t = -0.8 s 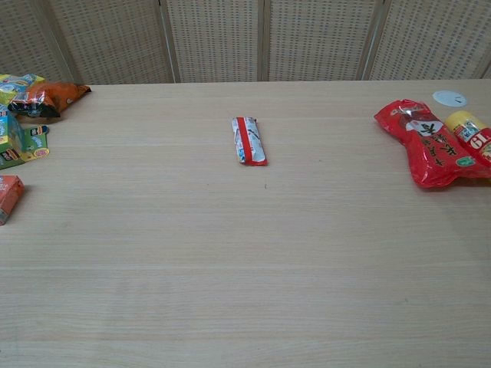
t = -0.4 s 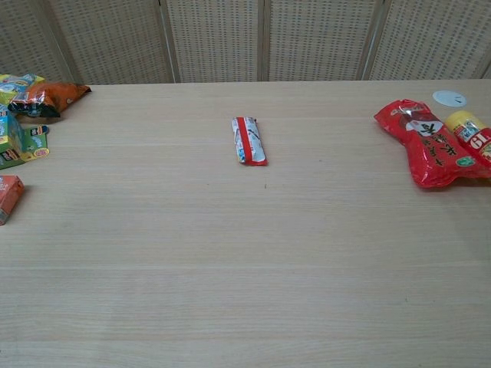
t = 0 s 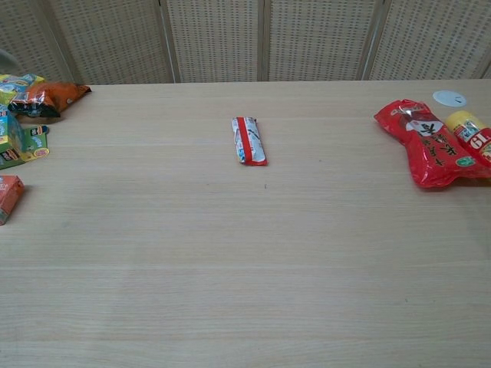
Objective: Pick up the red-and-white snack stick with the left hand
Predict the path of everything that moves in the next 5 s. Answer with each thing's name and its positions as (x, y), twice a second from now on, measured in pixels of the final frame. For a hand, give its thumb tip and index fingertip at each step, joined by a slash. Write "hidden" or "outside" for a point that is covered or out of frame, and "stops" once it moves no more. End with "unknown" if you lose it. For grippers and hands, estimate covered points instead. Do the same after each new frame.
red-and-white snack stick: (249, 142) (249, 142) (249, 142) (249, 142) (249, 142) (250, 142) (246, 149) (238, 170) (234, 182) stops
left robot hand: (0, 155)/(18, 67) (38, 162)/(91, 84) (114, 164)/(160, 101) (184, 161)/(214, 109) (227, 168)/(249, 120) (247, 184)/(266, 139) (244, 200)/(266, 156) (218, 225)/(254, 178) (178, 226)/(224, 171) (195, 212)/(231, 160) (246, 212)/(271, 164)

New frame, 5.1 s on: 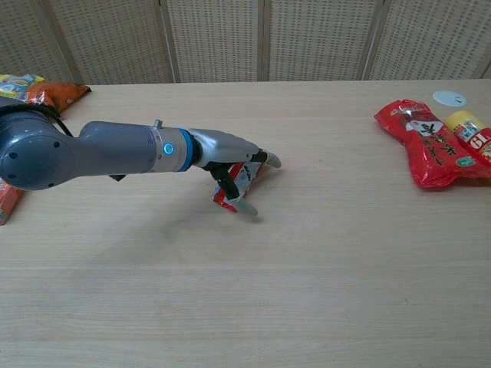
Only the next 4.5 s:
red-and-white snack stick: (239, 182) (225, 187) (224, 186) (224, 186) (225, 186) (229, 185) (220, 174) (213, 131) (160, 8) hidden
left robot hand: (256, 213)/(279, 166) (208, 216)/(245, 167) (134, 210)/(199, 153) (163, 202)/(232, 163) (196, 201)/(256, 170) (212, 196)/(255, 175) (214, 182)/(233, 168) (211, 140)/(223, 125) (160, 25)/(173, 4) outside

